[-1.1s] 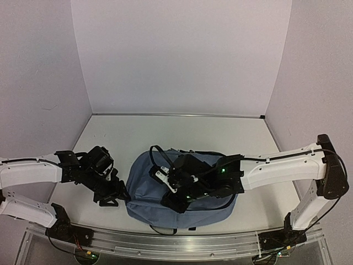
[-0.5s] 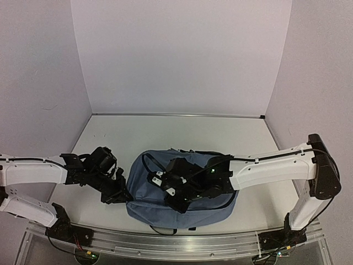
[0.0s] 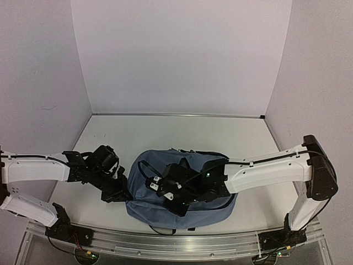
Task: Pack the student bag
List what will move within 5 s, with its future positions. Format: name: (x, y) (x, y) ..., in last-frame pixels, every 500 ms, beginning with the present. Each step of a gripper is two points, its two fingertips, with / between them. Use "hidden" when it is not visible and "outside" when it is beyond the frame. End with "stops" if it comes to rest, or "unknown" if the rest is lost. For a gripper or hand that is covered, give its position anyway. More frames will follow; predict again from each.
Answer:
blue backpack: (181, 188) (180, 188) (177, 186) (174, 183) (174, 183) (174, 183) (174, 183) (175, 182) (175, 181) (175, 182) (174, 184)
left gripper: (132, 199)/(129, 200) (131, 197)/(127, 198) (128, 192)/(124, 193) (126, 187)/(123, 188) (145, 164)/(143, 166) (160, 187)/(157, 188) (164, 193)/(161, 192) (165, 192)/(163, 191) (164, 189)/(162, 189) (163, 189)/(161, 189) (163, 194)/(160, 193)
right gripper: (164, 204)/(167, 206) (163, 203)/(165, 205) (161, 192)/(163, 195) (166, 178)/(168, 180) (165, 176)/(167, 178) (165, 176)/(167, 178) (165, 176)/(168, 178) (167, 177)/(169, 179) (167, 175)/(169, 177) (167, 173)/(169, 175) (170, 168)/(171, 170)

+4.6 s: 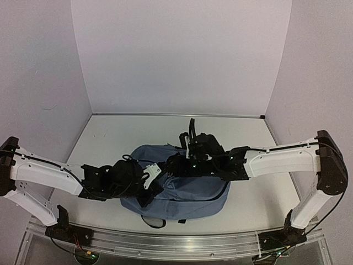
blue backpack: (175, 182) (174, 185) (173, 188) stops
left gripper: (163, 189)/(161, 189) (162, 195)/(160, 195) (161, 201)/(159, 200) (162, 198)/(160, 197) (171, 164)/(169, 164) (175, 173)/(173, 172) (177, 174)/(175, 174) (176, 178)/(174, 177) (175, 182)/(173, 181) (175, 181)/(172, 180) (171, 179)/(169, 178)
right gripper: (167, 172)/(169, 174) (170, 166)/(172, 169) (174, 160)/(175, 163) (176, 155)/(177, 158) (175, 155)/(176, 157) (175, 155)/(176, 157) (176, 156)/(177, 158) (176, 157)/(177, 160) (175, 156)/(176, 158) (175, 154)/(176, 157) (176, 144)/(178, 148)

